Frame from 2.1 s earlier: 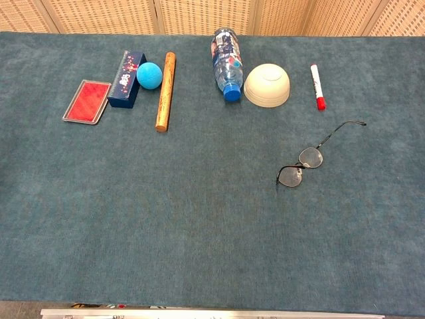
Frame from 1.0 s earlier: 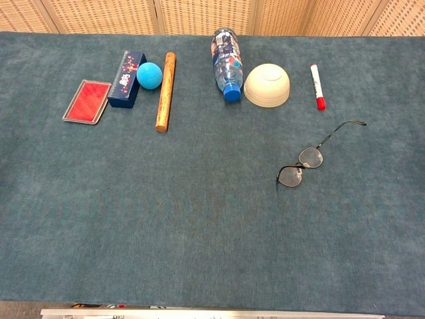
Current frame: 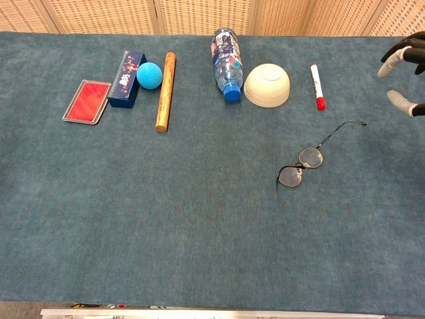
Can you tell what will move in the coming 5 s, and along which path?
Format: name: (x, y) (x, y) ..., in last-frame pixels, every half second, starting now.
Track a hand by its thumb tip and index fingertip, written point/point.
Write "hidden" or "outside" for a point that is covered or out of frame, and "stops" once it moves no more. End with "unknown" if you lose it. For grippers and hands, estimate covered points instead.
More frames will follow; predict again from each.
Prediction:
black-framed eyeglasses: (308, 160) (308, 160) (306, 161) (304, 163) (304, 164) (304, 164) (304, 164) (303, 166) stops
five-fingered robot hand: (389, 94)/(380, 75) (366, 108)/(355, 91) (345, 120)/(334, 103) (331, 129)/(320, 112) (336, 123)/(325, 108) (342, 123)/(331, 107) (327, 135)/(316, 120) (322, 141)/(312, 126) (317, 150)/(308, 132) (318, 148)/(307, 127) (311, 144)/(300, 122)

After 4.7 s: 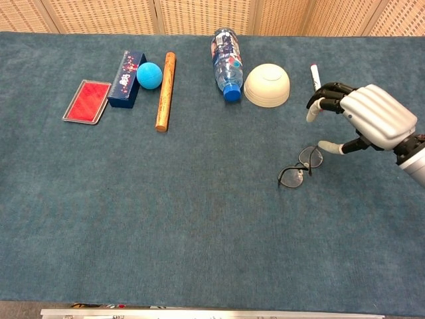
five-fingered robot hand: (319, 144)/(309, 121) (305, 144)/(295, 122) (304, 149)/(293, 129) (302, 154)/(292, 134) (302, 153)/(292, 133) (302, 135)/(293, 110) (291, 137)/(279, 110) (281, 155)/(267, 129) (284, 158)/(270, 133) (294, 153)/(279, 129) (307, 147)/(294, 122)

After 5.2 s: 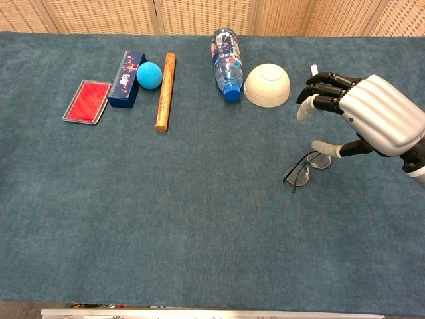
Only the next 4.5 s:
five-fingered robot hand: (313, 144)/(300, 120) (321, 147)/(309, 123) (326, 150)/(314, 127) (330, 157)/(317, 135) (326, 156)/(314, 135) (319, 156)/(306, 136) (313, 156)/(302, 135) (330, 146)/(319, 124) (390, 115)/(381, 84) outside

